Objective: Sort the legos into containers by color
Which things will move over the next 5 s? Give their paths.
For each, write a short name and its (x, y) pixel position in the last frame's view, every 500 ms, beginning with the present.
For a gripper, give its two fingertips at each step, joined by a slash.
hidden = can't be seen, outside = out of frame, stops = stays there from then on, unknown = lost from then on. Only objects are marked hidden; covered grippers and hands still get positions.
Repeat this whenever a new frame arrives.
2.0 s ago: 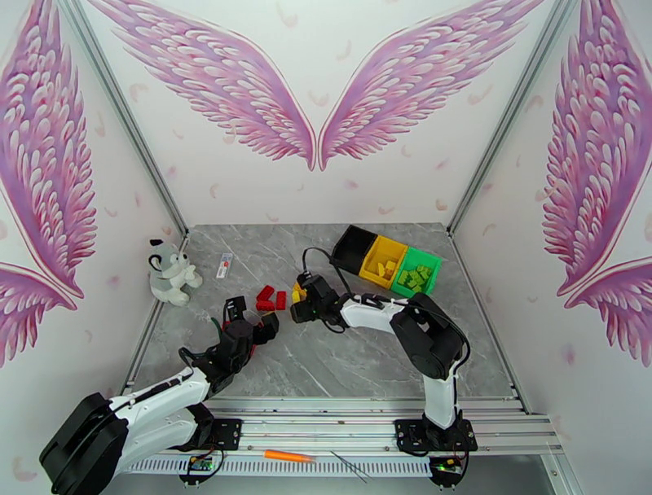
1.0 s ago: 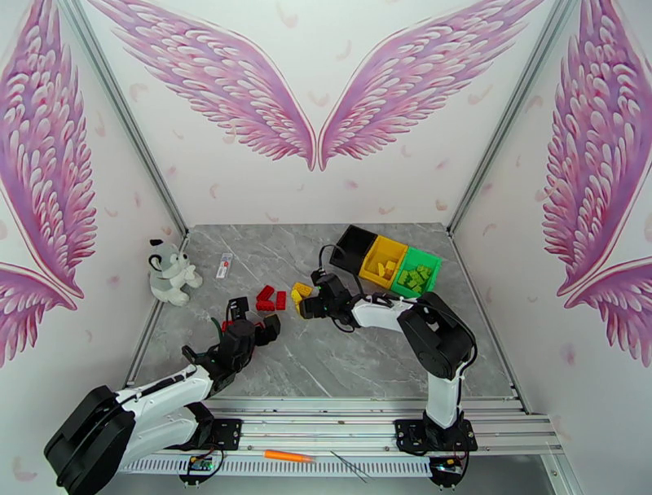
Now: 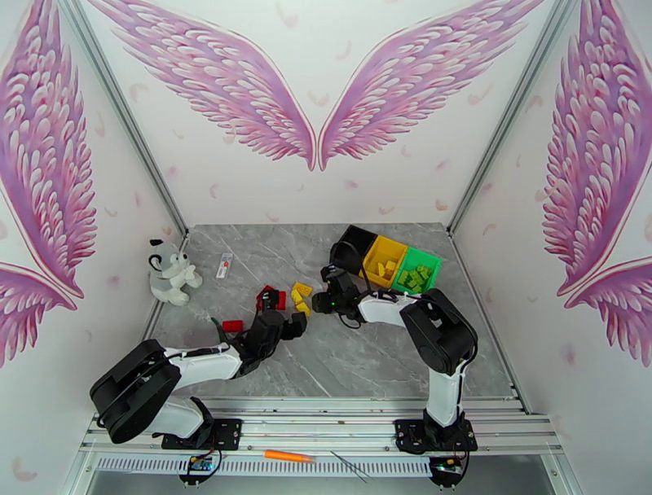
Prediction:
yellow lego brick: (303, 310) hidden hidden hidden (303, 310) hidden hidden hidden hidden hidden (381, 247)
left gripper: (281, 312)/(292, 321) (302, 298)/(312, 308) (322, 285)/(331, 295) (301, 289)/(311, 298) (259, 305)/(271, 313) (247, 316)/(259, 324) (253, 315)/(265, 323) (293, 293)/(304, 302) (320, 282)/(329, 292) (315, 285)/(325, 295) (267, 298)/(279, 306)
right gripper: (326, 299)/(335, 292) (348, 281)/(359, 275) (370, 263)/(384, 258) (360, 265)/(374, 259) (327, 284)/(340, 275) (299, 310)/(311, 300) (303, 309)/(312, 302) (351, 285)/(361, 279) (378, 264)/(389, 259) (371, 255)/(385, 250) (336, 273)/(349, 264)

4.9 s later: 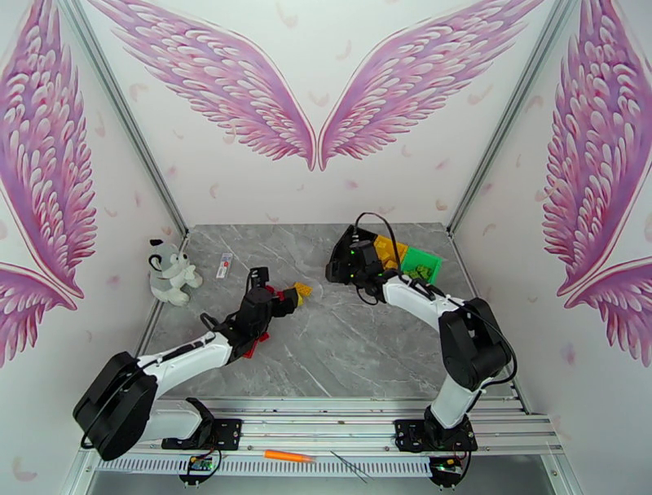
yellow lego brick: (296, 296) hidden (296, 296) hidden hidden hidden hidden hidden (376, 268) stops
left gripper: (271, 295)/(283, 304) (252, 310)/(264, 318) (246, 317)/(258, 325) (252, 314)/(265, 322) (277, 299)/(289, 308) (332, 279)/(341, 289) (334, 280)/(343, 290) (288, 291)/(300, 300) (260, 306)/(272, 314) (255, 309)/(267, 318) (263, 306)/(275, 314)
right gripper: (345, 267)/(359, 259) (301, 295)/(313, 285) (293, 300)/(306, 291) (296, 298)/(306, 291) (316, 289)/(325, 282) (374, 270)/(384, 264) (379, 258)/(392, 252) (349, 264)/(362, 255) (314, 282)/(325, 272) (302, 289)/(312, 279) (307, 286)/(316, 277)

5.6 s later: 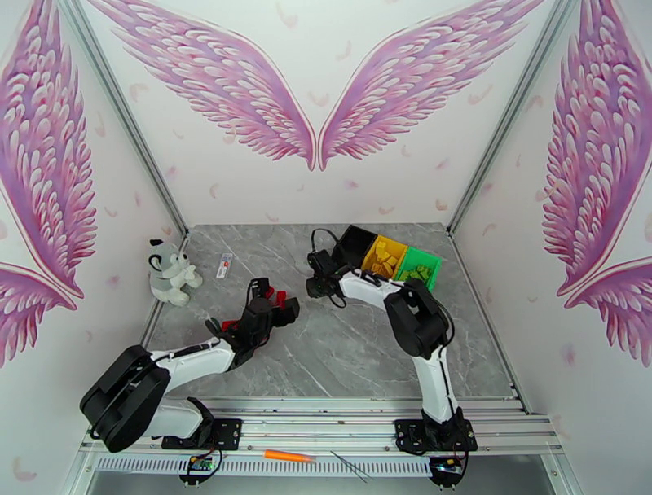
red lego brick: hidden (261, 333) hidden hidden hidden hidden (261, 333) (260, 334) (262, 335) (271, 333) (297, 327)
left gripper: (272, 302)/(284, 310) (330, 278)/(339, 288) (324, 286)/(333, 296) (283, 302)/(294, 311) (269, 314)/(282, 322) (255, 326)/(270, 334) (244, 335)/(260, 343) (247, 335)/(259, 344) (252, 334)/(260, 345) (262, 330)/(269, 342) (288, 324)/(292, 337)
right gripper: (313, 282)/(320, 274) (369, 264)/(378, 257) (377, 262)/(390, 254) (354, 272)/(367, 264) (341, 287)/(353, 278) (327, 302)/(339, 293) (316, 315)/(328, 305) (318, 316)/(330, 306) (320, 317)/(332, 307) (321, 317)/(333, 307) (329, 318)/(341, 308)

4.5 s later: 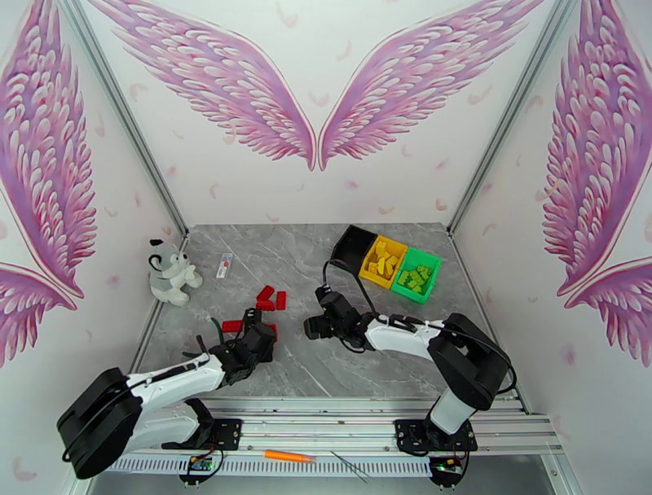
red lego brick: hidden hidden hidden hidden hidden hidden (330, 269) (347, 243) (356, 242) stops
red lego brick: (271, 333) (297, 327) stops
left gripper: (262, 330)/(269, 342) (288, 324)/(292, 337) (283, 323)/(290, 339) (278, 325)/(286, 342) (281, 325)/(286, 337) (279, 316)/(284, 328) (328, 263)/(329, 274) (347, 238)/(346, 249) (351, 236)/(347, 253) (330, 254)/(331, 271) (301, 299)/(312, 315)
right gripper: (321, 317)/(333, 307) (329, 318)/(341, 308) (331, 319)/(343, 309) (333, 318)/(345, 308) (335, 318)/(347, 308) (346, 311)/(360, 302) (373, 321)/(388, 315) (386, 326)/(402, 321) (389, 327)/(404, 322) (378, 327)/(393, 321) (366, 327)/(380, 320)

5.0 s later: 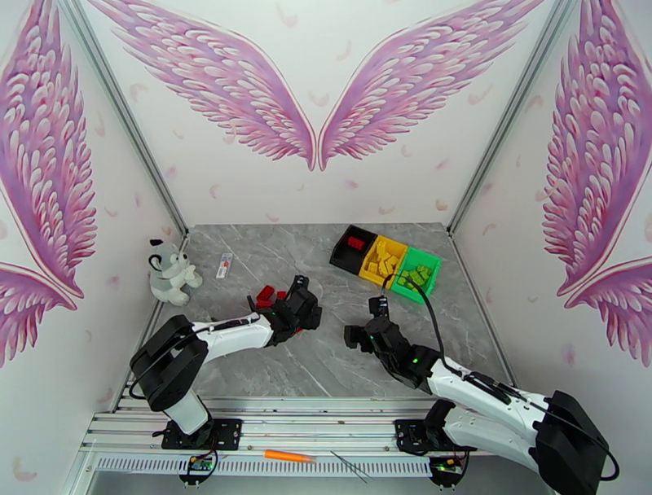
red lego brick: (294, 323) hidden hidden hidden (328, 277) (347, 255) hidden (354, 254) stops
left gripper: (301, 299)/(312, 315) (290, 316)/(307, 323) (291, 323)/(303, 325) (304, 303)/(310, 310) (326, 272)/(327, 283) (348, 247)/(348, 258) (349, 246)/(348, 259) (330, 260)/(332, 275) (295, 281)/(305, 292) (276, 293)/(291, 298) (276, 296)/(289, 299)
right gripper: (366, 327)/(380, 320) (365, 326)/(379, 319) (361, 326)/(376, 319) (363, 322)/(377, 315) (373, 319)/(388, 312) (391, 322)/(405, 317) (394, 327)/(410, 322) (380, 325)/(395, 319) (363, 322)/(377, 315) stops

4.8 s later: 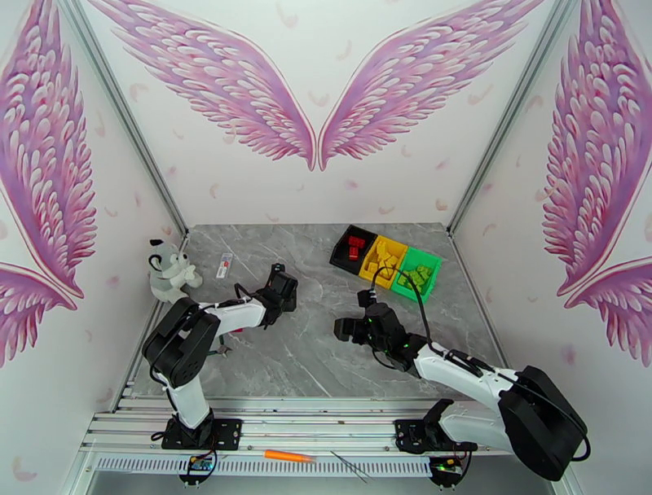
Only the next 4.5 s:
red lego brick: hidden hidden (283, 300) hidden hidden (349, 242) hidden hidden (349, 254) (349, 254)
left gripper: (275, 295)/(289, 299) (276, 296)/(289, 299) (280, 297)/(291, 300) (291, 291)/(300, 297) (319, 261)/(323, 271) (349, 239)/(349, 250) (343, 248)/(341, 262) (308, 276)/(312, 288) (274, 304)/(283, 314) (262, 315)/(272, 326)
right gripper: (359, 320)/(373, 313) (359, 320)/(373, 313) (359, 320)/(373, 313) (366, 319)/(380, 312) (383, 319)/(398, 313) (393, 327)/(409, 322) (391, 330)/(406, 324) (376, 328)/(391, 321) (361, 326)/(376, 318) (356, 325)/(370, 317)

